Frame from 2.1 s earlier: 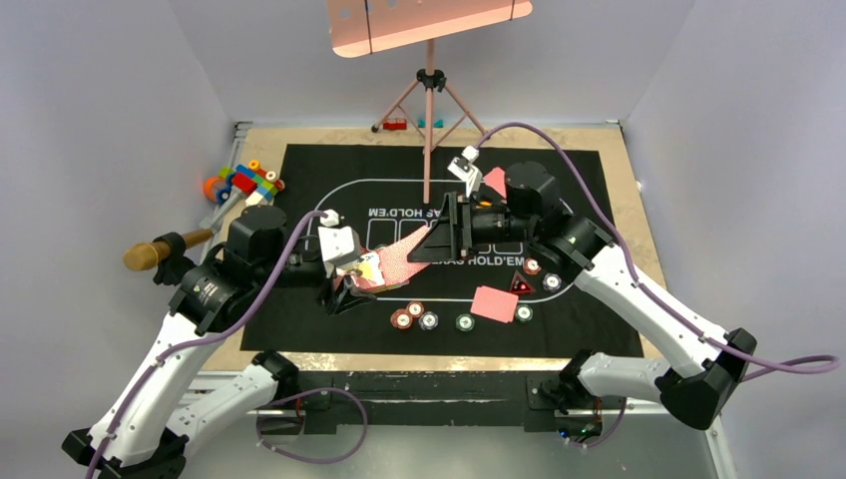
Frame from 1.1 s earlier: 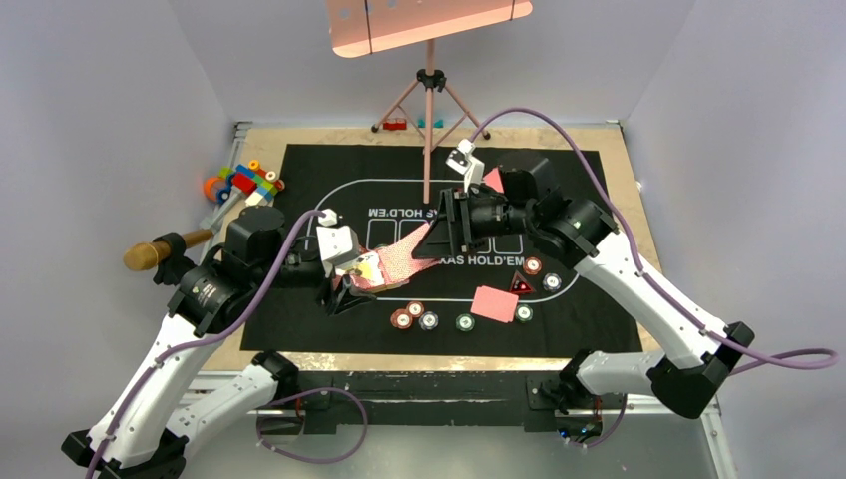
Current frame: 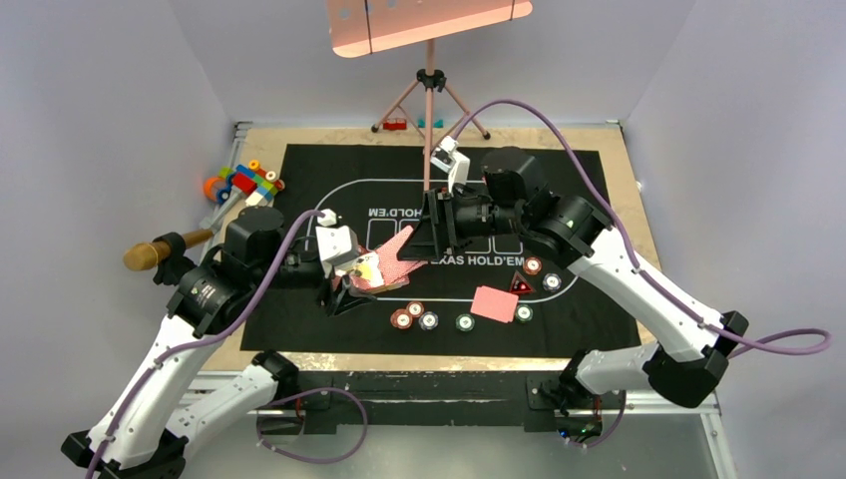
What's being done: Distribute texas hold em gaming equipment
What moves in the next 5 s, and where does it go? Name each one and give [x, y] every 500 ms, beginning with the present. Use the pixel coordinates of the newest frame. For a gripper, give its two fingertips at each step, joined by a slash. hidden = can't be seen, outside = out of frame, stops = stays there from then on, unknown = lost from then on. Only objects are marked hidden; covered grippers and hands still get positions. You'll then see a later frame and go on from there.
right gripper: [397, 254]/[400, 261] [394, 256]/[398, 262] [395, 256]/[399, 262] [402, 255]/[406, 260] [410, 252]/[414, 258] [408, 251]/[412, 256] [411, 248]/[415, 254] [413, 243]/[417, 248] stops

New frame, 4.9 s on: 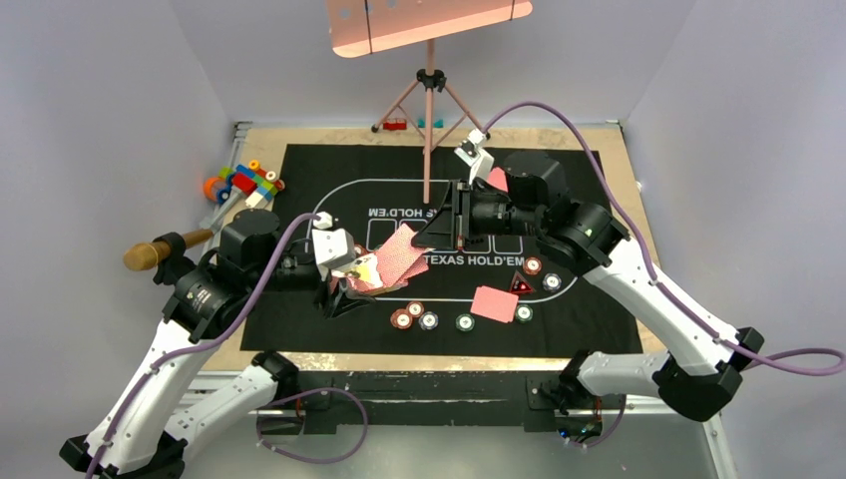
red-backed diamonds number card: [402, 254] [402, 248] [410, 225] [433, 185] hidden hidden hidden hidden hidden hidden [456, 253]
right gripper: [411, 239]/[415, 246] [414, 233]/[418, 238] [425, 212]/[429, 217] [449, 174]/[453, 178] [447, 189]/[452, 193] [436, 211]/[442, 214] [426, 244]/[431, 246] [429, 260]/[435, 261] [427, 260]/[440, 262] [433, 243]/[448, 249] [442, 220]/[458, 232]

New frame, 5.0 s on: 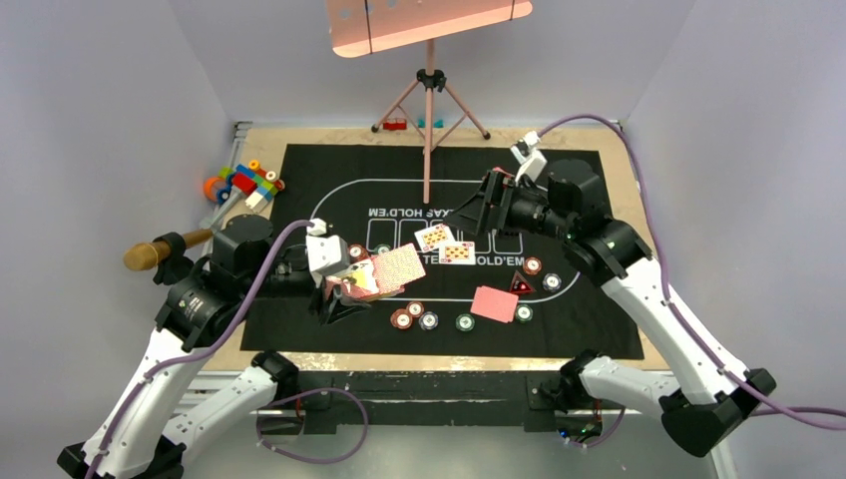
red-backed court card: [398, 267] [399, 267] [400, 266] [400, 264] [403, 259] [417, 249] [425, 238] hidden hidden [469, 237] [471, 240]
right gripper: [443, 218]/[459, 230] [401, 237]/[402, 250] [384, 260]/[391, 266] [394, 268]/[398, 272] [405, 264]/[409, 269] [420, 249]/[424, 254] [430, 235]/[434, 240] [452, 220]/[456, 224] [473, 211]/[479, 214] [449, 229]/[456, 231] [444, 240]/[455, 238]

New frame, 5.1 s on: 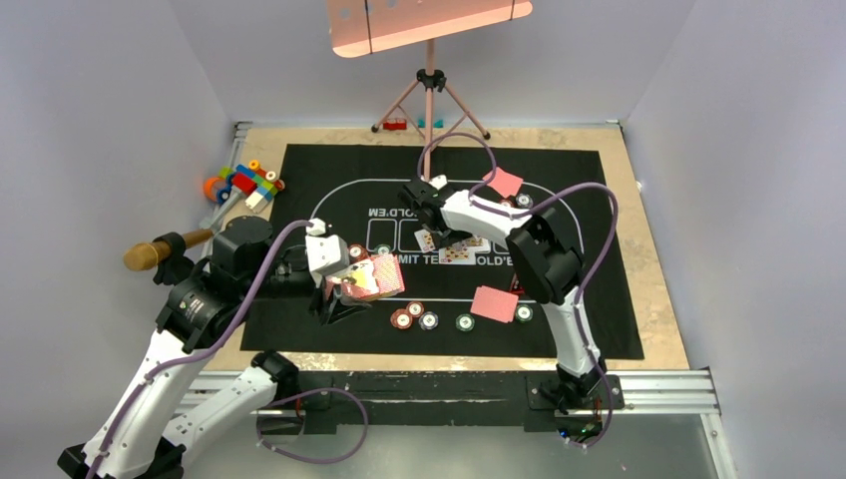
red-backed playing card: [378, 275] [377, 276] [378, 277] [382, 273] [385, 268] [385, 268] [386, 267] [392, 265] [398, 263] [405, 259] [412, 249]
right gripper: [444, 242]/[456, 239] [437, 232]/[463, 230] [426, 225]/[441, 233] [401, 244]/[406, 253] [390, 258]/[394, 263] [386, 259]/[390, 263] [382, 259]/[386, 263] [393, 257]/[397, 261] [404, 254]/[408, 259] [414, 249]/[418, 253] [423, 239]/[427, 243]

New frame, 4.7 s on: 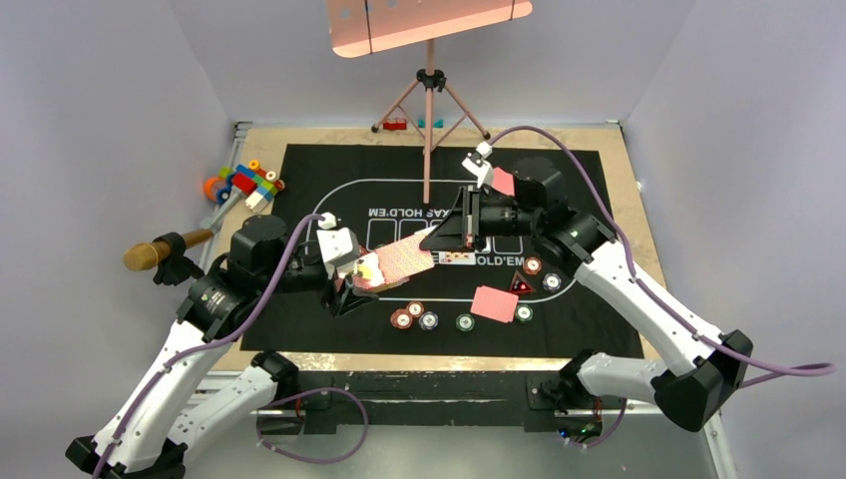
red-backed playing card: [410, 255] [414, 244] [432, 230] [437, 242] [430, 260] [432, 274] stops
right gripper: [419, 245]/[423, 249] [427, 233]/[431, 238] [445, 219]/[449, 224] [446, 233]/[450, 238] [438, 251]/[444, 254] [443, 264]/[449, 268] [441, 261]/[459, 268] [418, 230]/[432, 236] [387, 248]/[397, 251] [381, 265]/[388, 268] [387, 264]/[391, 268]

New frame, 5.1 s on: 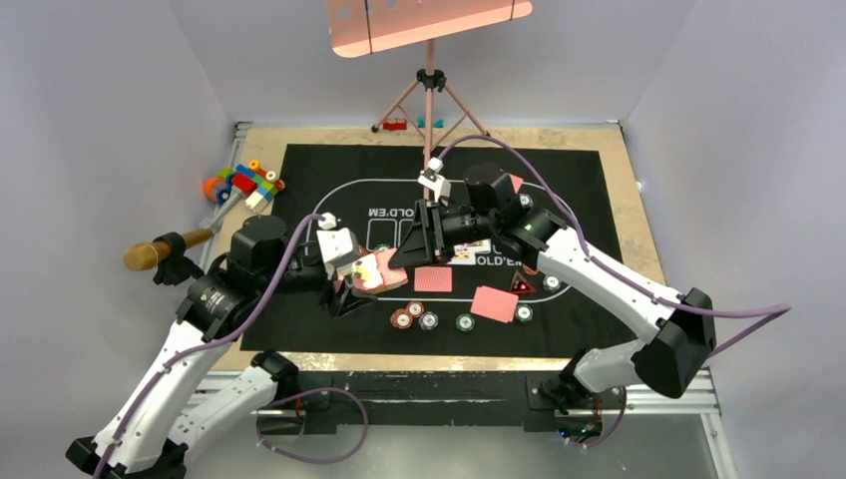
red-backed playing card: [383, 270] [389, 269] [392, 265] [391, 265] [396, 262] [403, 257] [413, 248] [424, 245] [429, 259] [433, 267] [434, 270]
right gripper: [389, 263]/[393, 267] [397, 263]/[400, 267] [405, 253]/[409, 258] [388, 268]/[393, 272] [392, 266]/[396, 269] [403, 254]/[407, 258] [415, 241]/[419, 245] [425, 237]/[429, 242] [431, 253]/[436, 256] [438, 261]/[449, 265] [447, 262]/[469, 267]

